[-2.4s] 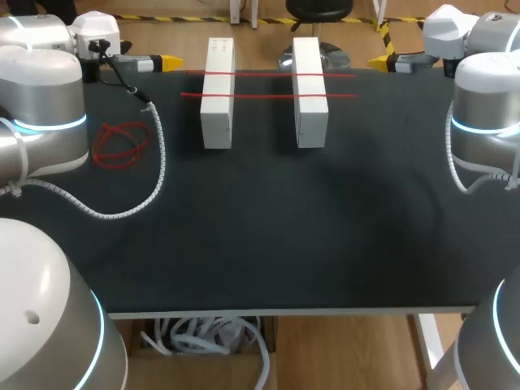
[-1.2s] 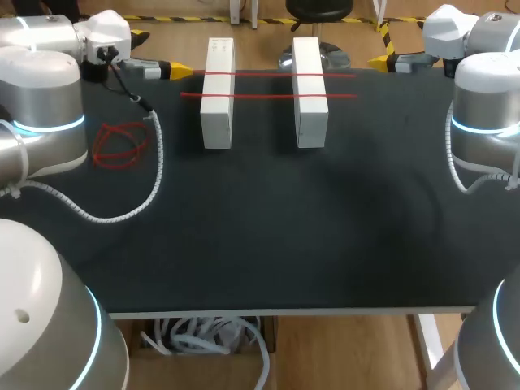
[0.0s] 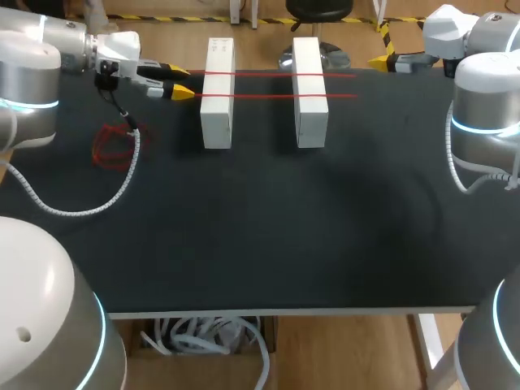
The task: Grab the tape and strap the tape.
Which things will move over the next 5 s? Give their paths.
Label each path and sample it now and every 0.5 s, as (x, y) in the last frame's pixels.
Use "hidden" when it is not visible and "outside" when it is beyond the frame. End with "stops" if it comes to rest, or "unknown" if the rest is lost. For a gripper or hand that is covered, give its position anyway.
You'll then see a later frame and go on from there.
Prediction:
red wire tie: (269, 96) (269, 96) (269, 96) (269, 96) (269, 96) (269, 96) (269, 96) (269, 95) (269, 94) (272, 91) (274, 79)
robot's left gripper: (186, 83) (191, 83) (190, 84) (186, 88) (183, 91) (182, 90) (182, 91) (182, 91) (183, 92) (184, 82) (188, 67)

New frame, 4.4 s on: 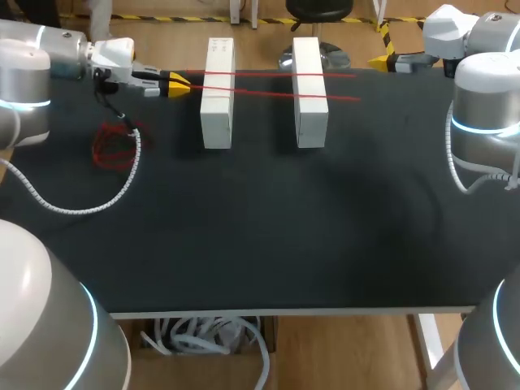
red wire tie: (271, 93) (273, 84) (280, 62) (288, 40) (296, 19) (308, 5) (319, 2) (330, 1) stops
robot's left gripper: (184, 86) (187, 71) (193, 49) (203, 28) (213, 16) (217, 4) outside stops
robot's right gripper: (395, 43) (395, 43) (395, 43) (395, 43) (395, 43) (395, 43) (395, 43) (395, 43) (395, 43) (395, 43) (405, 30)

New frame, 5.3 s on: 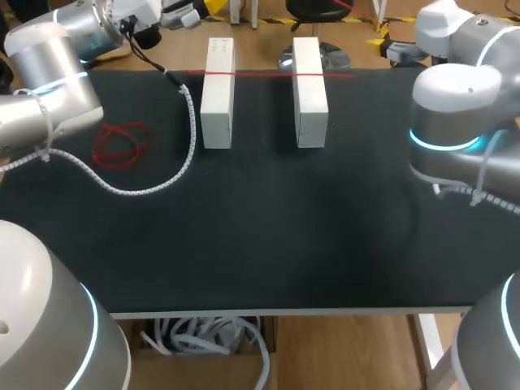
robot's right gripper: (401, 27) (404, 22) (400, 19) (406, 3) (406, 3) (413, 6) (401, 2) (396, 11) (394, 14) (391, 18) (380, 12)

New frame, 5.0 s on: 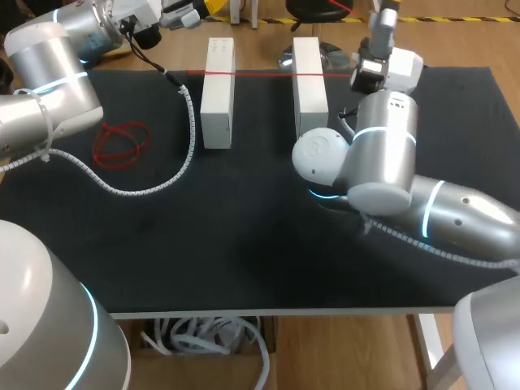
red wire tie: (329, 1) (329, 1) (329, 1) (329, 1) (329, 1) (337, 1) (347, 1) (331, 1) (329, 2) (326, 9) (322, 15)
robot's right gripper: (380, 12) (378, 17) (388, 21) (378, 14) (385, 18) (388, 16) (386, 14) (383, 14) (382, 16) (381, 21) (382, 26)

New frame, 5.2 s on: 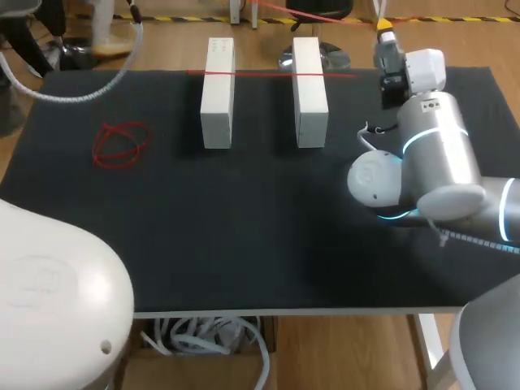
red wire tie: (321, 18) (318, 27) (316, 35) (315, 37) (312, 41) (314, 44) (315, 43) (316, 41) (317, 41) (315, 38) (314, 37)
robot's right gripper: (383, 27) (380, 29) (377, 31) (378, 33) (375, 34) (376, 37) (379, 36) (379, 36) (378, 38) (377, 21) (375, 19)

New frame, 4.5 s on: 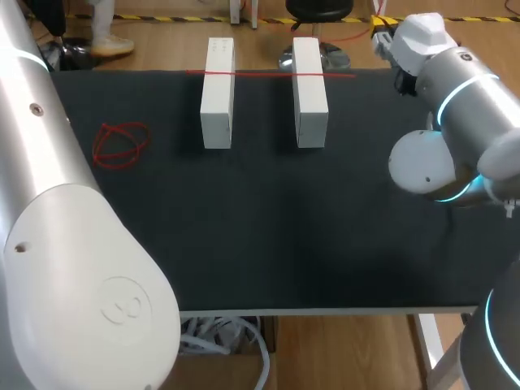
red wire tie: (315, 38) (314, 37) (311, 35) (307, 37) (301, 41) (292, 37) (285, 34) (284, 33) (284, 31) (282, 29) (280, 28)
robot's right gripper: (377, 21) (375, 19) (366, 8) (359, 6) (345, 5) (331, 4) outside (317, 1) (311, 2) outside (294, 1)

